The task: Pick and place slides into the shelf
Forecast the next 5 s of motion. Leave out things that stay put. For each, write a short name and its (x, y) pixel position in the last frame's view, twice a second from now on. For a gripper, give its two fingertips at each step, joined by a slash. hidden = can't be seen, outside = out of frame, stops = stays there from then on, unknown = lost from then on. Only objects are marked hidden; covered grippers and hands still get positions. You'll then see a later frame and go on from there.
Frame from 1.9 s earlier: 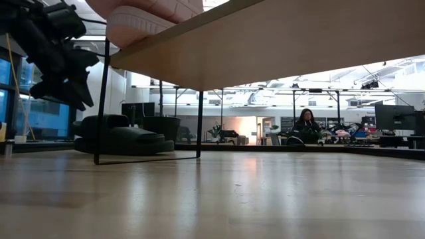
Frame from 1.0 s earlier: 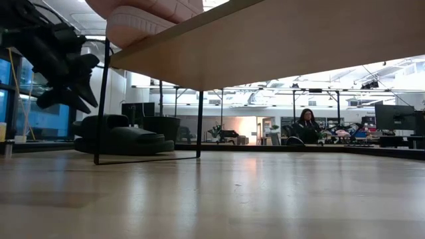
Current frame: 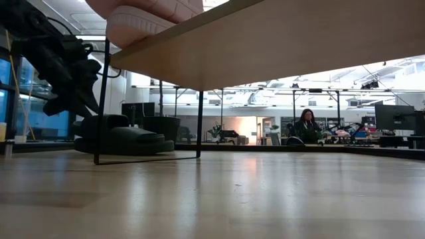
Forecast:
black slide sandals: (122, 136) (122, 136) (122, 136) (122, 135) (123, 133) (124, 133) (124, 133) (124, 132) (121, 125) (118, 112) (114, 100)
black robot gripper: (92, 120)/(100, 114) (93, 120)/(100, 114) (95, 121)/(103, 114) (97, 118)/(104, 112) (100, 115)/(105, 109) (102, 113)/(104, 109) (102, 113)/(105, 109) (102, 112)/(105, 108) (101, 104)/(103, 100) (98, 91)/(101, 87) (96, 78)/(99, 74)

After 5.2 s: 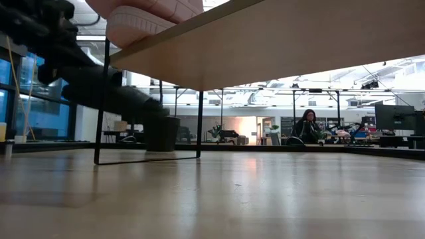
black slide sandals: (113, 95) (112, 66) (109, 37) (102, 14) (96, 1) hidden hidden hidden hidden hidden hidden
black robot gripper: (95, 72)/(98, 68) (92, 45)/(94, 41) (87, 19)/(89, 15) (84, 5)/(86, 1) outside outside outside outside outside outside outside

